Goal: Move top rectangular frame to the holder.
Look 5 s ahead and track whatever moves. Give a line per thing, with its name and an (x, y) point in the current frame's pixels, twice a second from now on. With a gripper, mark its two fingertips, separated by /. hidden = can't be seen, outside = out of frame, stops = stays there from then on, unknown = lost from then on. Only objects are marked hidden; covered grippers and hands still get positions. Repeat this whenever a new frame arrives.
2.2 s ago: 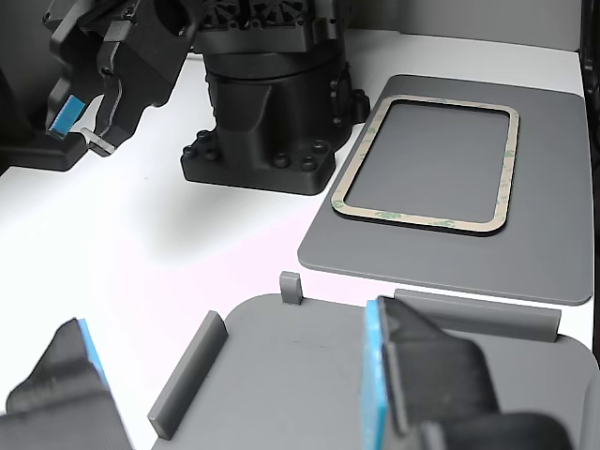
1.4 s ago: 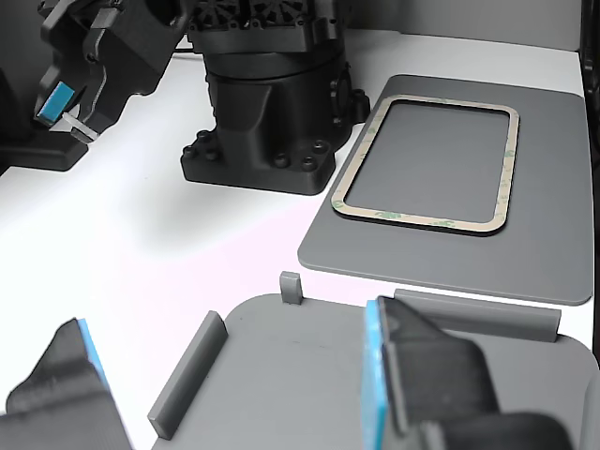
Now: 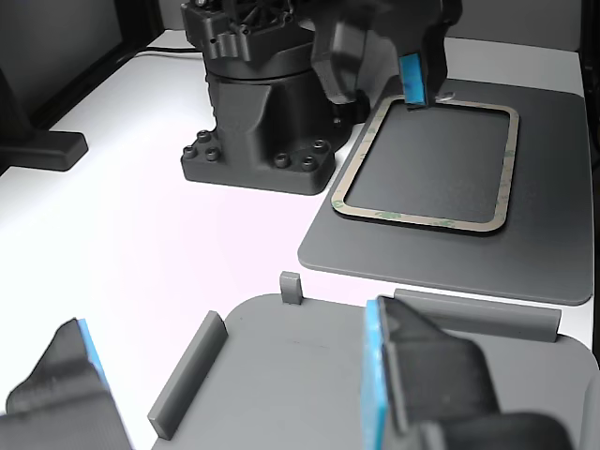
rectangular frame with adhesive backing: (433, 160) (433, 160) (433, 160) (433, 160) (433, 160) (433, 160) (433, 160) (444, 151) (455, 142) (473, 138) (523, 158)
left gripper: (343, 101)/(417, 107) (380, 140)/(436, 135) (417, 179)/(455, 164) (446, 212)/(468, 188) (442, 220)/(460, 196) (437, 228)/(453, 203) (441, 234)/(450, 216) (444, 223)/(454, 207) (448, 211)/(459, 198) (449, 202)/(463, 192) (441, 206)/(465, 199)

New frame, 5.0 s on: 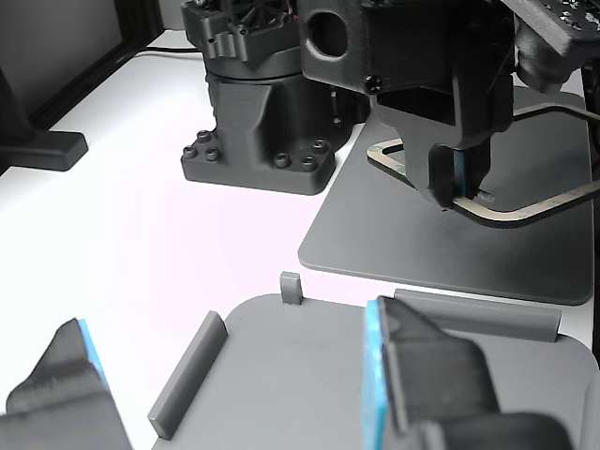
rectangular frame with adhesive backing: (523, 158) (495, 193) (466, 227) (431, 289) (395, 358) (382, 390) (384, 396) (386, 400) (387, 404) stops
left gripper: (441, 206)/(465, 199) (349, 214)/(375, 212) (257, 222)/(284, 226) (204, 280)/(231, 287) (160, 351)/(186, 360) (147, 383)/(173, 393) (156, 390)/(179, 400) (160, 397)/(184, 407) (163, 402)/(187, 412) (161, 401)/(187, 412) (119, 323)/(149, 338)

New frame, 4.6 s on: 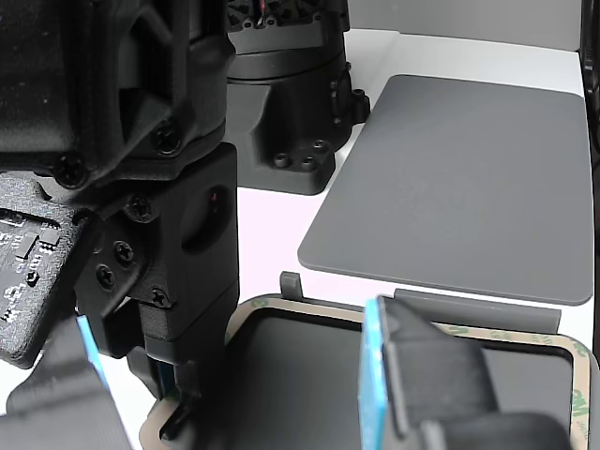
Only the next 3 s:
left gripper: (161, 400)/(187, 412) (108, 304)/(139, 320) (56, 208)/(92, 228) (3, 112)/(45, 136) (21, 109)/(63, 132) (39, 107)/(82, 127) (38, 112)/(77, 135)

